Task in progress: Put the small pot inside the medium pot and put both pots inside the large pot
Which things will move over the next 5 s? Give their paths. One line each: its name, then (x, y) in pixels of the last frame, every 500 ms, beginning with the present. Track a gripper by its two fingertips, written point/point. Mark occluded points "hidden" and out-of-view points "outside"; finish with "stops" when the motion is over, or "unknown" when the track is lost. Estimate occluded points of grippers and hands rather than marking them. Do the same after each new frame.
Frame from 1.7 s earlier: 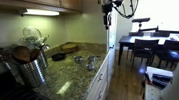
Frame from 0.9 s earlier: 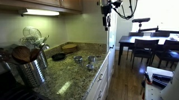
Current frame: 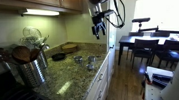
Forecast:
gripper: (104, 35)/(98, 39) (100, 37)/(92, 41) (96, 42)/(86, 45) (94, 48)/(84, 51) (94, 55)/(83, 59) (96, 58)/(86, 63) (97, 60)/(87, 64) (95, 60)/(86, 64) (95, 61)/(86, 64) (94, 62)/(85, 65) (95, 64)/(85, 67)

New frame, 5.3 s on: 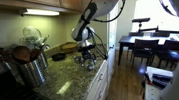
small steel pot: (90, 67) (90, 67) (89, 67) (88, 64) (85, 60) (86, 58) (88, 57) (90, 56) stops
gripper: (95, 65)/(86, 68) (93, 66)/(87, 68) (93, 66)/(87, 68) (92, 63)/(86, 65) (89, 59)/(83, 61) (89, 57)/(83, 59) (91, 56)/(85, 58) (94, 55)/(89, 56) (96, 54)/(90, 56) stops

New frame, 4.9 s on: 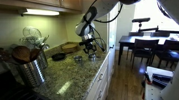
gripper: (95, 55)/(90, 56) (94, 54)/(89, 56) (94, 54)/(88, 56) (94, 53)/(87, 55) (94, 51)/(87, 54) (96, 49)/(89, 53) (97, 49)/(91, 53) (96, 50)/(92, 54) (97, 52)/(93, 57) (99, 52)/(96, 57) (98, 53)/(95, 58)

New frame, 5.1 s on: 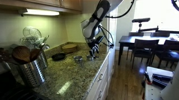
small steel pot: (90, 57) (90, 57) (90, 57) (90, 57) (90, 57) (90, 57) (91, 56) (90, 56) (89, 56) (87, 56) (86, 57)
medium steel pot: (90, 58) (90, 58) (90, 58) (90, 58) (90, 58) (90, 58) (91, 57) (90, 57) (89, 57) (87, 57) (86, 58)
gripper: (98, 53)/(95, 58) (98, 54)/(95, 58) (98, 55)/(96, 59) (98, 54)/(96, 59) (98, 54)/(96, 58) (97, 55)/(96, 58) (97, 57)/(96, 58) (97, 56)/(96, 58) (95, 55)/(94, 57) (91, 54)/(90, 56) (90, 54)/(89, 56)

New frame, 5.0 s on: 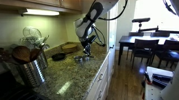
gripper: (90, 54)/(89, 56) (90, 53)/(88, 56) (90, 52)/(86, 57) (90, 54)/(85, 58) (88, 54)/(84, 59) (87, 54)/(83, 59) (88, 55)/(84, 59) (87, 55)/(83, 59) (87, 55)/(83, 59) (87, 57)/(84, 61) (86, 59)/(85, 60)

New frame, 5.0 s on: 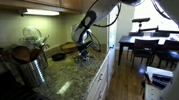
small steel pot: (86, 57) (87, 57) (87, 57) (86, 55) (84, 52) (81, 51) (79, 52) (78, 53) (77, 55) (77, 57) (77, 57)
medium steel pot: (86, 58) (87, 58) (87, 58) (86, 56) (84, 52) (81, 52) (79, 53) (78, 54) (77, 55) (77, 58) (77, 58)
gripper: (86, 59)/(85, 60) (86, 59)/(85, 60) (86, 59)/(86, 59) (85, 57)/(84, 57) (83, 53)/(82, 53) (80, 54)/(80, 54) (78, 55)/(78, 55) (77, 55)/(77, 55) (76, 56)/(76, 57) (77, 55)/(75, 57) (78, 53)/(74, 58)

